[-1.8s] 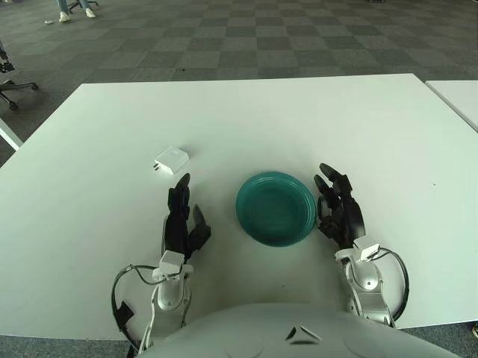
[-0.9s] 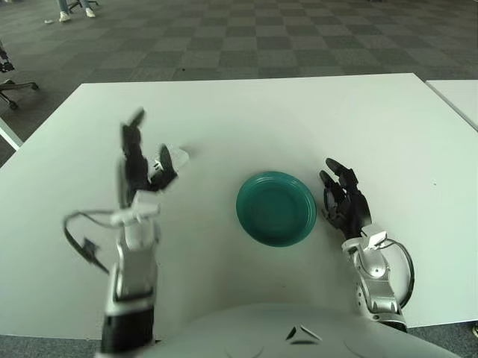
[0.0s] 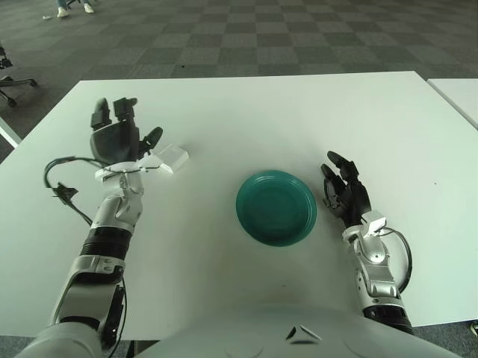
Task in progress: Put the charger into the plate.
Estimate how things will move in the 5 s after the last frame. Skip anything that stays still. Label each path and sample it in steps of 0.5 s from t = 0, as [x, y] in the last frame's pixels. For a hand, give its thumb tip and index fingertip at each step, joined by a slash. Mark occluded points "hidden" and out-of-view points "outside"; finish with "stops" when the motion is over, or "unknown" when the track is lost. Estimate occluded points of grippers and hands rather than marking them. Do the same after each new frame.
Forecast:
white charger: [172, 160] [172, 160] [172, 160] [172, 160] [171, 158] [171, 155] [169, 152] [167, 150] [167, 150] [169, 151] [175, 154]
left robot hand: [161, 128]/[135, 100] [170, 144]/[152, 123] [176, 152]/[162, 133] [182, 156]/[171, 139] [186, 158]/[175, 139] [188, 159]/[176, 137] [190, 160]/[176, 137] [190, 160]/[175, 137] [190, 159]/[174, 136] [189, 158]/[177, 138] [189, 157]/[183, 143]

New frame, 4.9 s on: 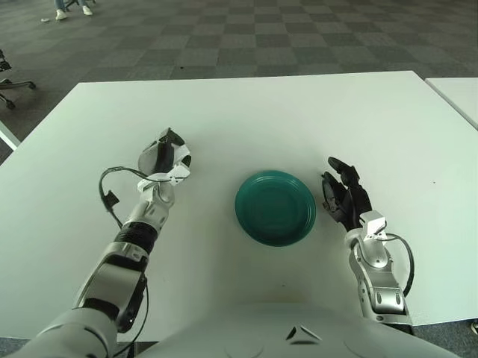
white charger: [175, 154] [174, 154] [176, 155] [182, 143] [203, 136] [236, 161] [263, 183] [265, 194] [269, 197] [266, 202] [267, 206]
left robot hand: [189, 157]/[183, 142] [188, 157]/[183, 143] [189, 158]/[184, 143] [196, 146]/[191, 128] [218, 142]/[217, 119] [249, 171]/[255, 148] [273, 194]/[282, 174] [273, 207]/[282, 186] [276, 213]/[287, 189] [272, 224]/[285, 190] [271, 225]/[290, 186]
right robot hand: [323, 178]/[329, 157] [323, 177]/[329, 156] [323, 176]/[329, 156] [323, 175]/[329, 155] [323, 175]/[329, 155] [322, 175]/[328, 155] [319, 177]/[326, 156] [315, 180]/[324, 157] [313, 180]/[322, 157] stops

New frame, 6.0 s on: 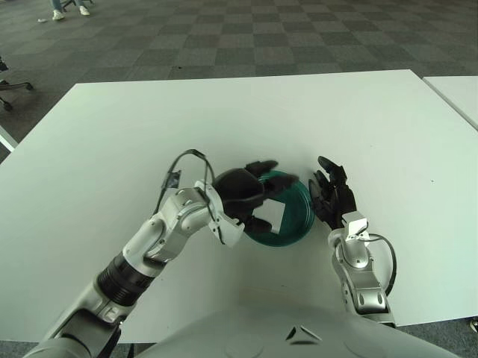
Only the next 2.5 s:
left robot hand: [270, 227]/[298, 178] [234, 211]/[246, 169] [198, 196]/[195, 161] [192, 194]/[186, 160] [193, 195]/[189, 162] [195, 195]/[191, 163]

